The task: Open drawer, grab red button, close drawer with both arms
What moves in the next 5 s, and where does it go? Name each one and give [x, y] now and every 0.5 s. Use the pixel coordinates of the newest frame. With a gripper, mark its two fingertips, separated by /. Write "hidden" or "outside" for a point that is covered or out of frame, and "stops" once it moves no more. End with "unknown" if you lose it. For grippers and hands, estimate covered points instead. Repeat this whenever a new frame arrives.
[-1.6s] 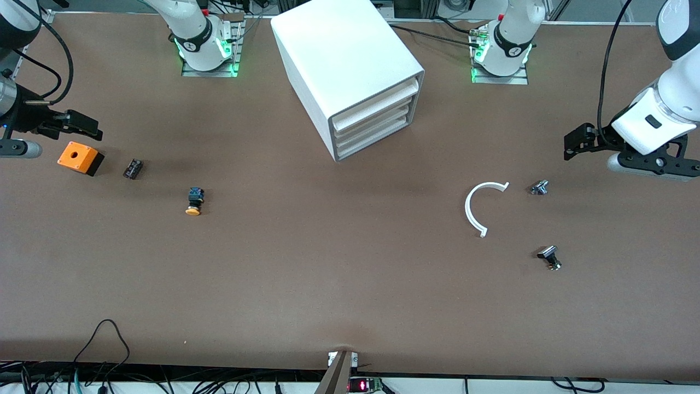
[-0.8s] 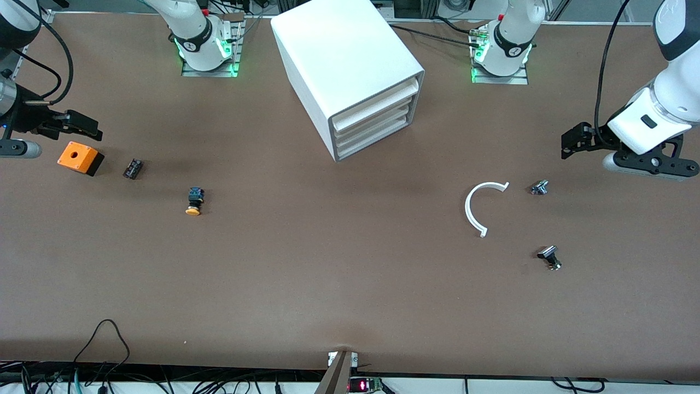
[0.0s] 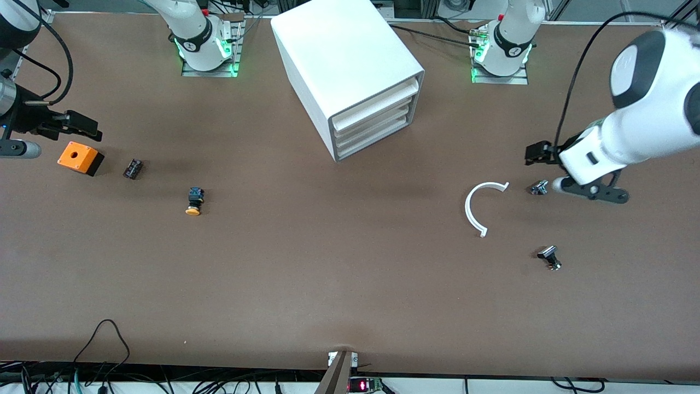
robot's left gripper: [530, 161]/[567, 169] [483, 156]/[516, 166] [425, 158]/[451, 166] [388, 138]/[412, 145] [378, 124]/[402, 133] [374, 116]/[396, 124] [376, 118]/[385, 121] [374, 116]/[393, 121] [375, 115]/[397, 120] [375, 115]/[393, 119] [377, 116]/[384, 118]
robot's right gripper: [59, 137]/[99, 138] [60, 137]/[100, 138] [66, 138]/[106, 139] [89, 154]/[126, 154] [113, 181]/[149, 179] [140, 197]/[176, 191] [152, 204]/[188, 197] [154, 205]/[190, 198] stops

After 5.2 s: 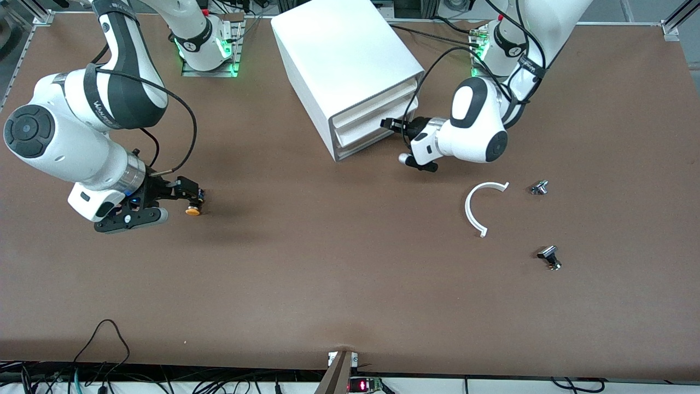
white drawer: [365, 101] [380, 123] [388, 136] stops
red push button: hidden [371, 121] [380, 134] [380, 134] [380, 134] hidden hidden hidden hidden hidden hidden
robot's left gripper: [381, 123]/[389, 126] [401, 149]/[408, 151] [410, 162]/[418, 164] [426, 177]/[448, 183] [524, 189]/[551, 194] [576, 156]/[616, 160] stops
robot's right gripper: [158, 207]/[194, 200] [158, 209]/[194, 202] [191, 223]/[228, 212] [285, 208]/[318, 188] [329, 189]/[351, 161] [365, 171]/[372, 140] [373, 166]/[376, 137] [377, 161]/[378, 132] [375, 165]/[376, 136] [374, 167]/[375, 141] [374, 163]/[374, 149]

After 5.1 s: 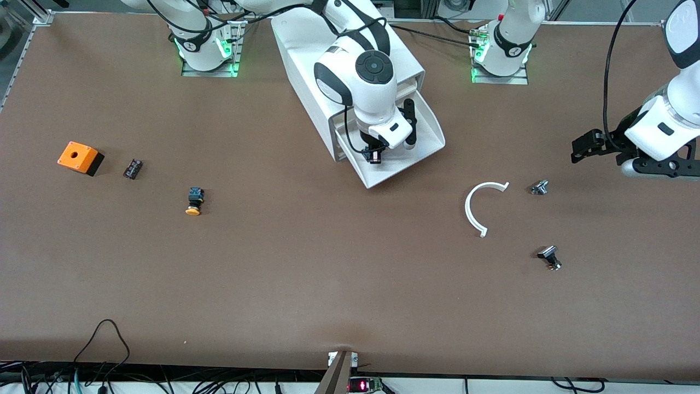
robot's right gripper: [374, 162]/[374, 151] [380, 159]/[380, 151] [381, 159]/[382, 147] [376, 163]/[377, 135] [373, 161]/[369, 133] [373, 161]/[366, 133] [375, 160]/[368, 134] [377, 163]/[369, 136] [377, 166]/[370, 139] [376, 163]/[371, 145] [378, 161]/[375, 148]

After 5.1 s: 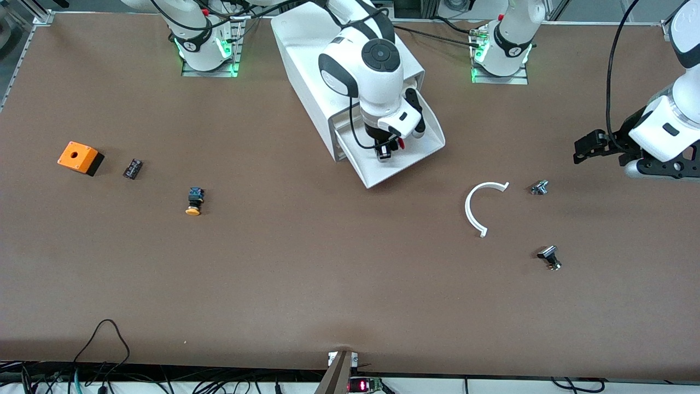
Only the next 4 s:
white drawer: [388, 136] [388, 136] [388, 136] [387, 133] [377, 119] [364, 99] [361, 94] stops
red push button: [388, 147] [367, 167] [281, 215] [222, 226] [236, 221] stops
robot's left gripper: [576, 160]/[618, 162] [554, 173]/[593, 172] [469, 208]/[501, 201] [418, 196]/[444, 185] [386, 155]/[411, 143] [374, 131]/[398, 119] [388, 153]/[410, 138] [467, 204]/[495, 193] [559, 176]/[598, 172]
robot's right gripper: [380, 160]/[378, 148] [362, 177]/[365, 164] [258, 218]/[269, 207] [205, 219]/[219, 213] [225, 214]/[238, 211] [227, 214]/[240, 211] [223, 217]/[251, 215] [210, 219]/[243, 220] [123, 206]/[158, 215]

